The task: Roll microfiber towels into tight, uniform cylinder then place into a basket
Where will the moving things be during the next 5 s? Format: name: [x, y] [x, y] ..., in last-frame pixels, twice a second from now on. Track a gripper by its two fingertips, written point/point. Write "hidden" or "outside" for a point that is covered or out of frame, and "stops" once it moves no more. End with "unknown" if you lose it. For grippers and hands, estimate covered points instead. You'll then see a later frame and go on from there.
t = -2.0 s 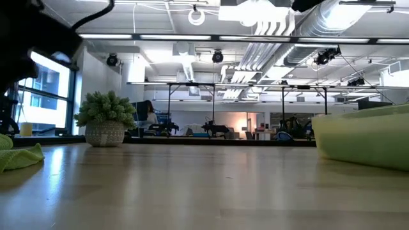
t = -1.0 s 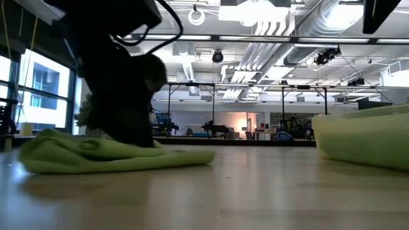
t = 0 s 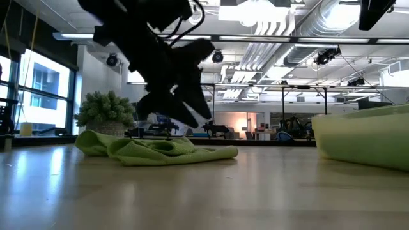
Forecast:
green microfiber towel: [153, 151] [153, 151] [153, 151] [162, 151] [189, 153] [220, 154] [220, 154] [220, 154] [220, 154] [220, 154] [224, 152]
robot's left gripper: [199, 118]/[211, 110] [171, 109]/[181, 96] [138, 128]/[142, 131] [118, 137]/[119, 144] [166, 142]/[175, 138] [187, 105]/[192, 94] [137, 114]/[130, 105] [126, 113]/[118, 102] [126, 113]/[118, 103] [124, 115]/[116, 105] [123, 116]/[114, 106]
robot's right gripper: [379, 8]/[368, 26] [376, 5]/[366, 24] outside/[354, 14] outside/[342, 8] outside [274, 38]/[277, 49] [257, 95]/[252, 98] [246, 142]/[243, 132] [248, 143]/[247, 133] [256, 149]/[255, 146] [252, 166]/[252, 162]

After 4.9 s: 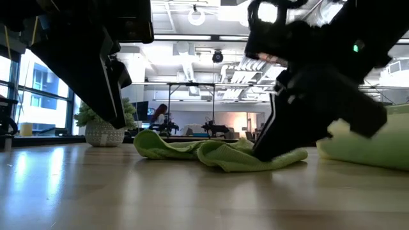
green microfiber towel: [220, 154] [236, 143] [247, 92] [257, 35] [323, 35] [243, 91] [245, 122] [278, 146] stops
pale green plastic basket: [380, 137] [380, 137] [380, 137] [380, 137] [380, 137] [380, 137] [380, 137] [382, 137] [385, 136] [392, 136] [385, 137]
robot's left gripper: [123, 116]/[114, 106] [123, 116]/[114, 106] [178, 83]/[177, 79] [192, 63]/[199, 59] [199, 45]/[208, 37] [210, 12]/outside [217, 21]/[225, 4] [224, 77]/[234, 63] [222, 98]/[231, 88] stops
robot's right gripper: [254, 159]/[254, 154] [259, 139]/[259, 139] [267, 36]/[267, 36] outside outside outside [259, 46]/[255, 48] [267, 39]/[260, 51] [289, 122]/[293, 128] [300, 149]/[302, 151] [272, 100]/[272, 100]

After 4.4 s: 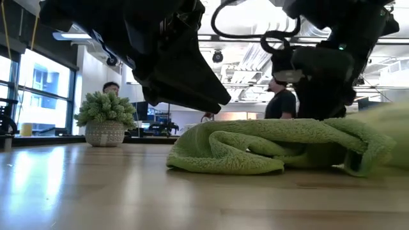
green microfiber towel: [278, 146] [278, 146] [278, 146] [279, 146] [278, 136] [273, 113] [268, 89] [258, 103] [250, 112] [245, 111] [242, 110]
pale green plastic basket: [393, 135] [387, 137] [383, 137] stops
robot's left gripper: [222, 99]/[231, 88] [223, 99]/[232, 89] [224, 97]/[233, 88] [224, 97]/[233, 88] [225, 95]/[233, 90] [243, 36]/[248, 30] [251, 23]/[252, 13] [232, 31]/[236, 22] [240, 3]/outside outside outside
robot's right gripper: [295, 146]/[298, 149] [280, 114]/[280, 114] [283, 118]/[285, 121] [287, 153]/[288, 154] [280, 133]/[280, 133] [258, 70]/[258, 70] outside outside [254, 19]/[254, 19] [246, 11]/[246, 11] [249, 15]/[249, 15]

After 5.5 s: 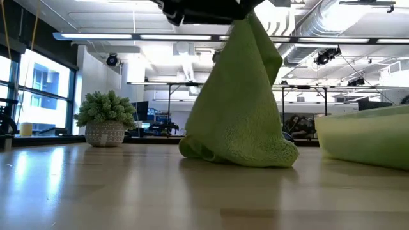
green microfiber towel: [240, 109] [236, 105] [215, 98] [168, 87] [135, 84] [120, 94] [105, 103] [103, 105] stops
robot's left gripper: [239, 9]/[247, 3] [224, 48]/[226, 39] [199, 90]/[200, 88] [142, 65]/[142, 65] outside [71, 2]/[71, 2] outside outside [111, 2]/[111, 2] outside outside
robot's right gripper: [244, 11]/[244, 11] [241, 9]/[241, 9] [240, 9]/[240, 9] [228, 11]/[228, 11] [182, 42]/[182, 42] [197, 72]/[197, 72] [216, 112]/[218, 110] [209, 102]/[211, 103] [203, 101]/[210, 106] [220, 119]/[226, 114] [198, 93]/[205, 97]

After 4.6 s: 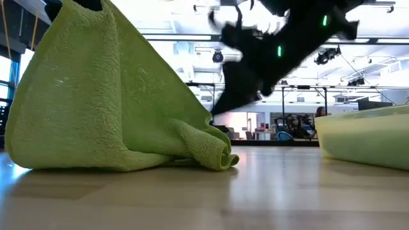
green microfiber towel: [101, 104] [101, 104] [105, 104] [105, 104] [107, 108] [141, 105] [171, 96] [180, 89] [180, 107] [170, 112] [186, 130]
robot's left gripper: outside outside outside outside outside [88, 60]/[88, 60] [126, 40]/[126, 40] [143, 23]/[143, 23] [108, 71]/[108, 71] [46, 74]/[46, 74] [110, 99]/[110, 99]
robot's right gripper: [211, 113]/[217, 111] [197, 104]/[204, 106] [219, 140]/[224, 135] [212, 131]/[216, 128] [211, 137]/[212, 136] [229, 88]/[229, 88] [232, 57]/[232, 57] [234, 35]/[234, 35] [253, 67]/[253, 67] [306, 75]/[306, 75] [282, 105]/[282, 105]

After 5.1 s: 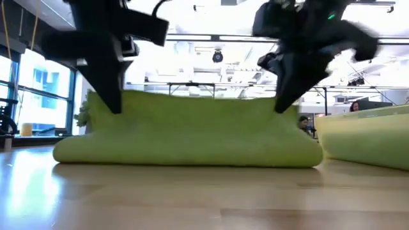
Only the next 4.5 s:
green microfiber towel: [190, 134] [183, 141] [183, 142] [183, 142] [178, 142] [166, 142] [165, 143] [165, 143] [162, 143] [148, 139]
robot's left gripper: [118, 104]/[118, 104] [126, 116]/[126, 116] [130, 118]/[130, 118] [136, 119]/[136, 119] [125, 124]/[125, 124] [116, 122]/[116, 122] [116, 122]/[116, 122] [116, 121]/[116, 121] [112, 120]/[112, 120] [117, 98]/[117, 98]
robot's right gripper: [277, 111]/[277, 111] [256, 132]/[256, 132] [253, 134]/[253, 134] [251, 134]/[249, 132] [247, 133]/[242, 128] [244, 139]/[241, 137] [242, 135]/[237, 131] [236, 143]/[232, 140] [243, 149]/[243, 149] [244, 134]/[244, 134]

